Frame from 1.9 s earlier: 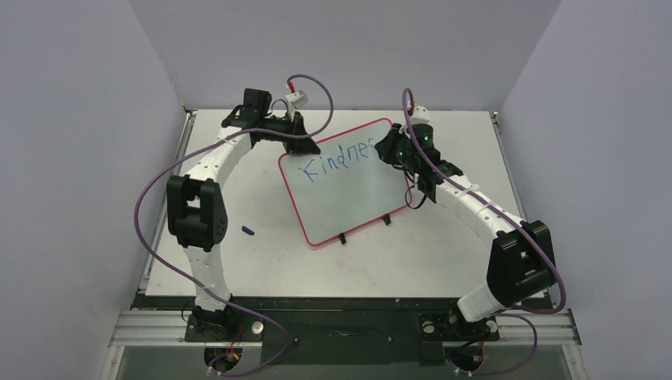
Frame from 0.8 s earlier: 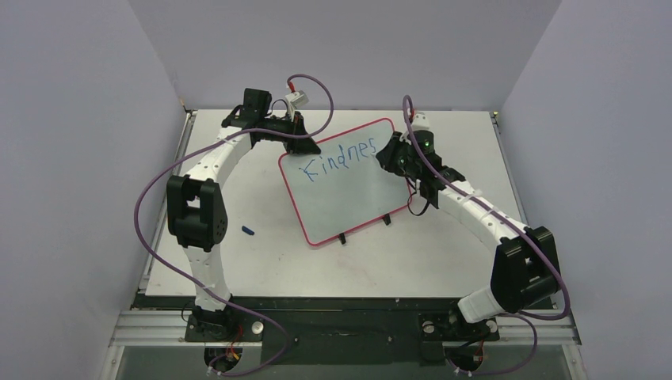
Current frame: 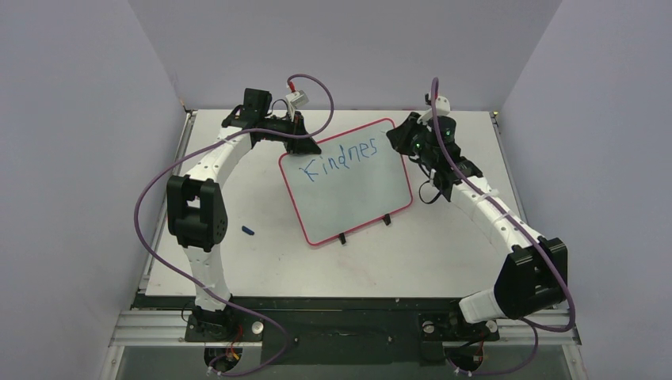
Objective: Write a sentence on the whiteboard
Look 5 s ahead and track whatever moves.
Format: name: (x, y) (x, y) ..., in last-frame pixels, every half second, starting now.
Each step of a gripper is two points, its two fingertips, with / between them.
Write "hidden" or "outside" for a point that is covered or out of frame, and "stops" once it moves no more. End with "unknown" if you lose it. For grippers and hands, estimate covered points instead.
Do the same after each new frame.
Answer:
whiteboard marker: (392, 135) (392, 138) (391, 139) (389, 142) (386, 146) (391, 150) (392, 157) (388, 157) (363, 179) (338, 196) (322, 200)
robot's right gripper: (389, 133)/(392, 134) (389, 136)/(392, 136) (388, 137)/(391, 137) (382, 138)/(385, 138) (383, 143)/(386, 143) (389, 147)/(392, 148) (388, 156)/(390, 156) (389, 150)/(391, 150) (361, 181)/(364, 180) (329, 194)/(332, 193) (313, 197)/(316, 195)

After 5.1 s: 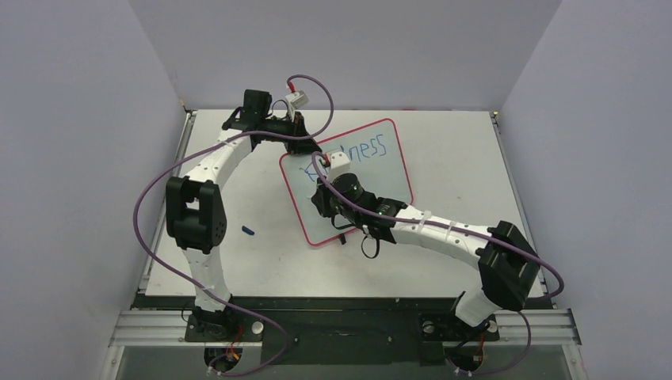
robot's right gripper: (313, 199)/(316, 198) (312, 200)/(315, 199) (314, 206)/(317, 205) (317, 212)/(320, 211) (304, 192)/(307, 191) (310, 194)/(313, 193) (314, 197)/(317, 196) (321, 193)/(324, 192) (325, 193)/(327, 193) (320, 197)/(322, 196) (317, 201)/(319, 200)

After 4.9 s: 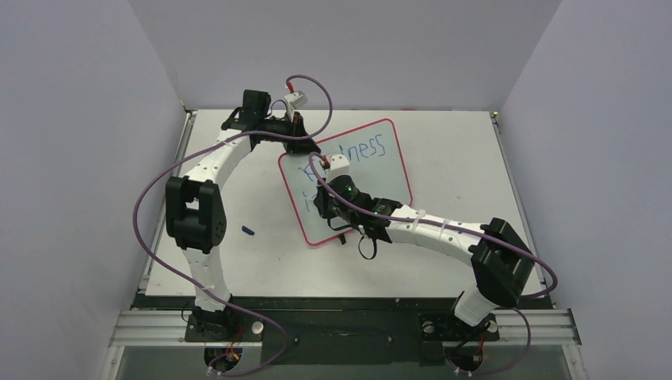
whiteboard marker: (319, 203) (329, 204) (329, 205) (325, 209) (324, 208) (335, 203) (345, 199) (341, 196) (341, 198) (342, 196) (344, 193)
robot's right gripper: (316, 201)/(319, 200) (328, 201)/(331, 200) (327, 203)/(330, 202) (322, 209)/(325, 208) (321, 204)/(324, 203) (347, 187)/(349, 187) (342, 197)/(344, 196) (338, 194)/(341, 193) (339, 196)/(341, 195) (338, 206)/(340, 205) (340, 195)/(343, 194)

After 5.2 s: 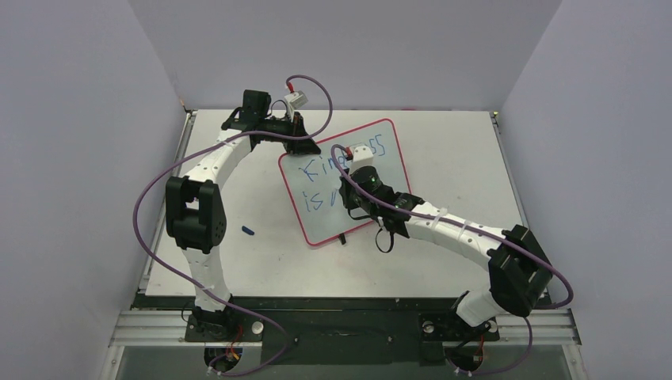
whiteboard marker: (344, 192) (348, 200) (347, 195) (348, 193) (351, 199) (353, 199) (355, 194) (357, 194) (358, 192) stops
robot's right gripper: (341, 190)/(344, 189) (345, 198)/(348, 197) (344, 198)/(347, 197) (346, 189)/(349, 188) (348, 198)/(351, 198) (351, 198)/(354, 197) (352, 192)/(355, 192) (354, 191)/(357, 190) (358, 188)/(361, 187) (354, 185)/(358, 184) (352, 184)/(355, 184)

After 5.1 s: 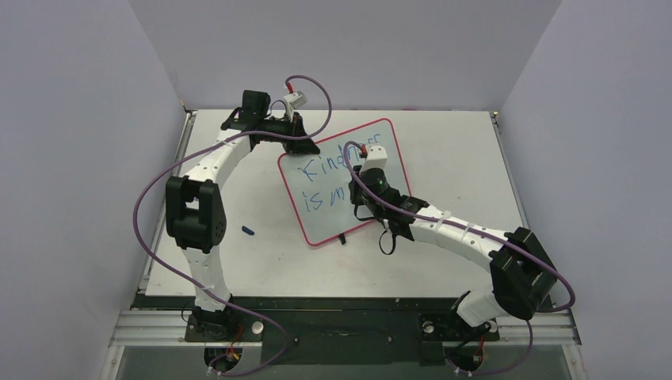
whiteboard marker: (354, 189) (353, 195) (355, 196) (358, 190) (359, 189) (362, 195) (368, 195) (374, 189) (374, 185) (370, 183) (368, 182)
robot's right gripper: (350, 185)/(353, 184) (350, 192)/(353, 191) (354, 195)/(357, 195) (357, 184)/(360, 184) (356, 184)/(359, 183) (360, 193)/(363, 192) (366, 193)/(369, 193) (374, 183)/(377, 183) (371, 180)/(374, 180) (367, 178)/(370, 178) (363, 178)/(366, 178)

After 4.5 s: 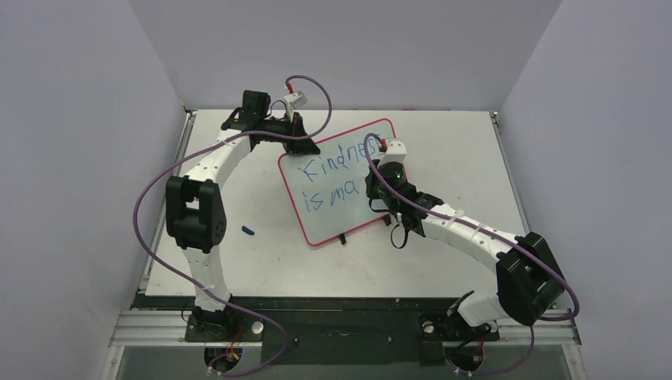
robot's right gripper: (368, 179)/(371, 178) (364, 178)/(367, 178) (364, 186)/(367, 185) (369, 186)/(372, 186) (370, 179)/(372, 179) (373, 188)/(376, 188) (369, 197)/(372, 196) (364, 193)/(367, 192) (375, 184)/(378, 184) (376, 178)/(379, 178) (375, 177)/(378, 177)

